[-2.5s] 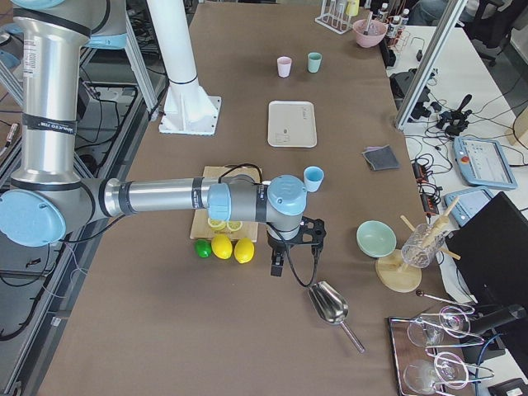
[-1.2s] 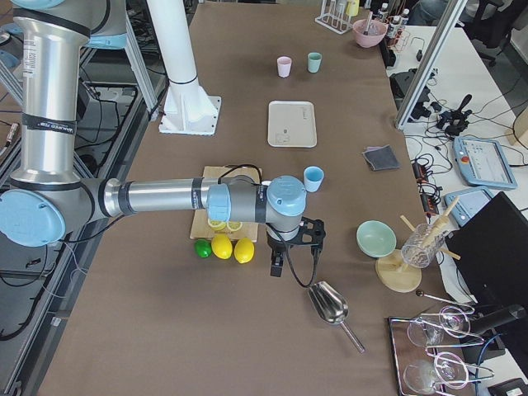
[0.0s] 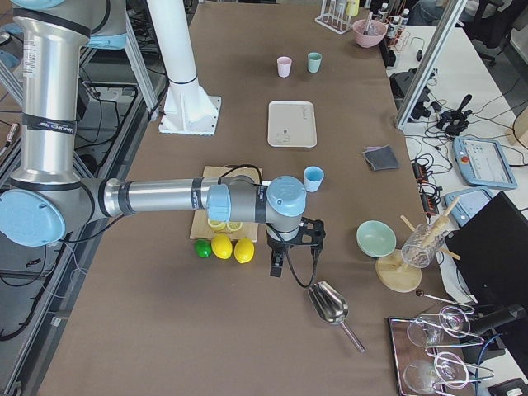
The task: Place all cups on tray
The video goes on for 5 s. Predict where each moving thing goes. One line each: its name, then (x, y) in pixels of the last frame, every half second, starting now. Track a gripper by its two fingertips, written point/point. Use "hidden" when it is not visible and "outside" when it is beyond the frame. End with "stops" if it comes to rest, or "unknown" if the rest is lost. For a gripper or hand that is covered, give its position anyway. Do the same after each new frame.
white cup: (267, 195) (267, 195) (267, 195) (267, 195) (267, 195) (267, 195) (267, 195) (267, 195) (267, 195) (269, 190) (278, 170)
robot's left gripper: outside outside outside outside outside outside outside/(308, 0) (294, 15)/(296, 20) (289, 24)/(291, 29) (289, 27)/(290, 32) (286, 39)/(288, 45)
robot's right gripper: (280, 242)/(276, 271) (280, 242)/(276, 270) (281, 240)/(278, 269) (292, 229)/(292, 257) (293, 216)/(294, 244) (295, 188)/(296, 213) (283, 181)/(284, 203) (272, 187)/(272, 208) (268, 191)/(268, 210) (269, 195)/(269, 200) (275, 179)/(275, 180)

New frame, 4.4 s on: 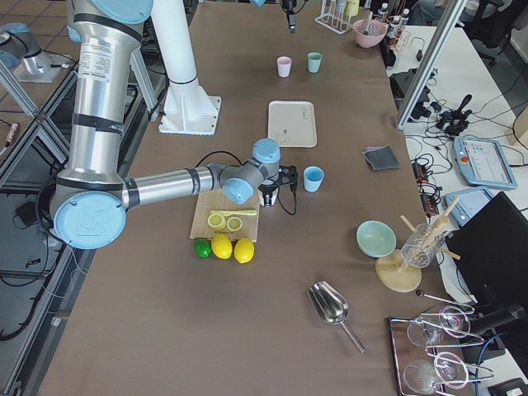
white cup: (267, 195) (275, 175) (283, 155) (284, 140) (285, 127) (282, 124) (282, 124) (283, 127) hidden hidden hidden
pink cup: (284, 67) (284, 67) (284, 67) (284, 67) (286, 68) (291, 69) hidden hidden hidden hidden (284, 101)
robot's left gripper: (289, 26)/(291, 31) (287, 36)/(289, 41) (282, 47)/(283, 53) (282, 59)/(282, 62) (283, 59)/(283, 59) (290, 59)/(290, 59) (285, 70)/(285, 70) (274, 84)/(274, 84) (273, 93)/(274, 93) (276, 95)/(276, 95) (281, 92)/(281, 93)
robot's right gripper: (268, 195)/(268, 204) (272, 186)/(272, 186) (285, 158)/(285, 159) (288, 141)/(288, 141) (284, 129)/(284, 130) (278, 124)/(278, 125) (284, 131)/(284, 132) (287, 126)/(286, 135) (305, 111)/(303, 129) (317, 132)/(318, 151) (320, 156)/(322, 174)

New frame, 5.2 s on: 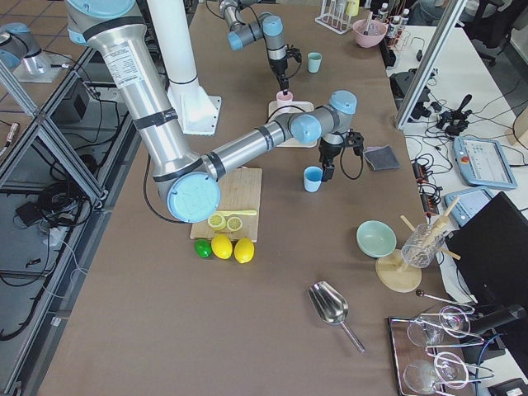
blue cup: (314, 179) (314, 179) (312, 177) (310, 174) (318, 148) (317, 137) (316, 127) (314, 120) (309, 119) (305, 127) (306, 127)
robot's left gripper: (282, 88)/(284, 93) (287, 75)/(292, 84) (303, 58)/(307, 66) (324, 34)/(327, 43) (328, 25)/(328, 34) (320, 36)/(320, 44) (315, 50)/(316, 58) (312, 57)/(312, 63) (318, 56)/(318, 56) (319, 49)/(319, 49) (315, 62)/(315, 62)
robot's right gripper: (321, 163)/(323, 181) (314, 174)/(317, 192) (309, 183)/(311, 194) (312, 180)/(312, 180) (319, 154)/(319, 155) (316, 127)/(316, 128) (315, 124)/(315, 125) (314, 123)/(314, 124) (308, 124)/(308, 124) (305, 131)/(305, 132) (317, 119)/(316, 129)

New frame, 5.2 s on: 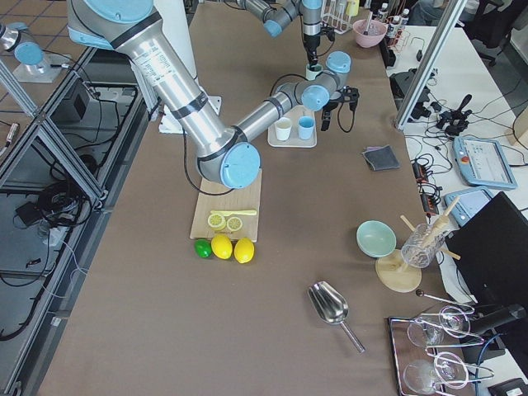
green cup: (314, 74) (310, 84) (306, 93) (303, 102) stops
robot's left gripper: (311, 69)/(311, 69) (303, 90)/(303, 91) (300, 96)/(300, 97) (309, 72)/(313, 79) (317, 33)/(320, 41) (317, 20)/(320, 28) (309, 0)/(310, 8) outside outside stops
robot's right gripper: (324, 113)/(322, 130) (332, 126)/(332, 145) (332, 142)/(332, 163) (321, 175)/(324, 197) (323, 196)/(328, 218) (321, 216)/(326, 240) (311, 240)/(314, 268) (294, 232)/(294, 261) (288, 239)/(287, 268) (290, 245)/(290, 274) (291, 245)/(291, 273)

